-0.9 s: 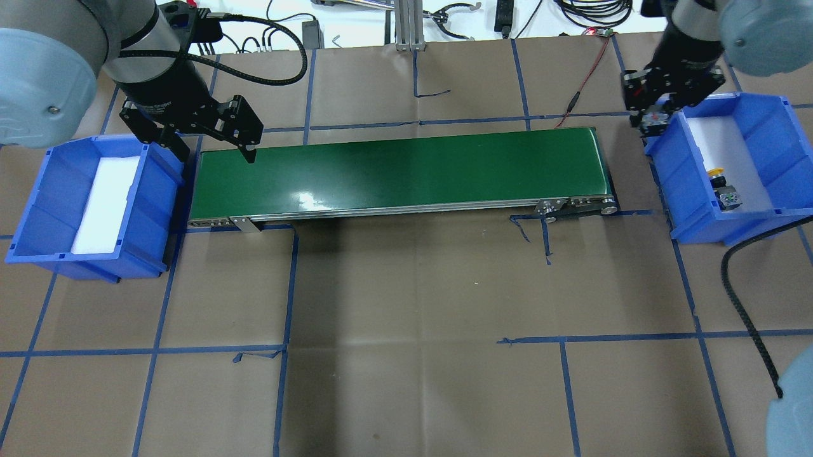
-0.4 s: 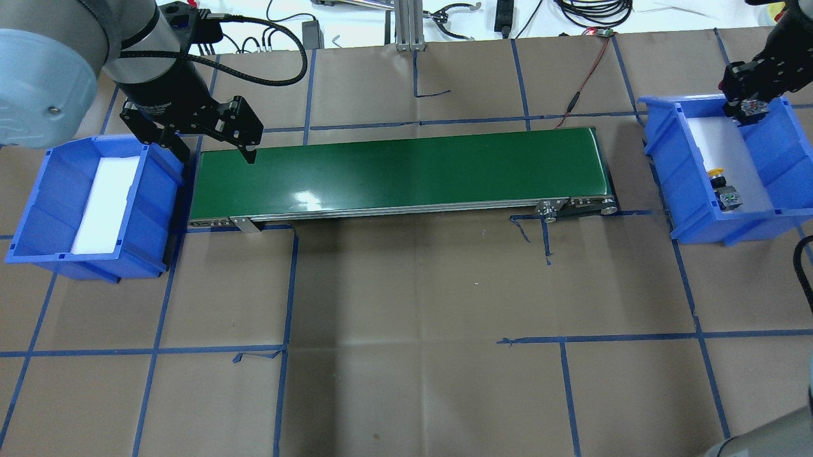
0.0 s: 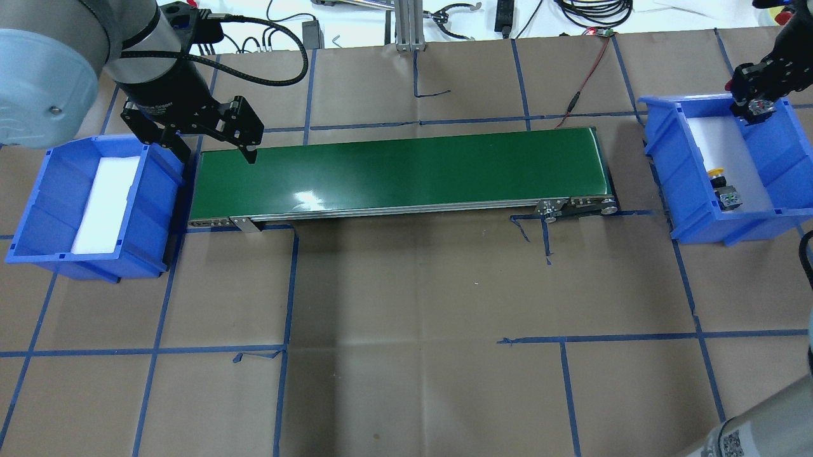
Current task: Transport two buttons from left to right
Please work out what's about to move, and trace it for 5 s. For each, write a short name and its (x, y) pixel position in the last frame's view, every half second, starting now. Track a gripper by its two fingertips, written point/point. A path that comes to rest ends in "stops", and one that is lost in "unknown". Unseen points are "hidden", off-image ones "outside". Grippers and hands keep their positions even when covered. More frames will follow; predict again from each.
red-capped push button: (757, 108) (721, 129) (714, 136) (713, 139) (707, 141) stops
robot's right gripper: (726, 118)/(747, 114) (703, 135)/(721, 131) (700, 142)/(717, 138) (697, 148)/(715, 144) (694, 141)/(725, 134) (705, 121)/(750, 110) (732, 81)/(786, 67) (632, 70)/(685, 57) (570, 134)/(636, 126) (566, 140)/(638, 140) (556, 136)/(627, 137)

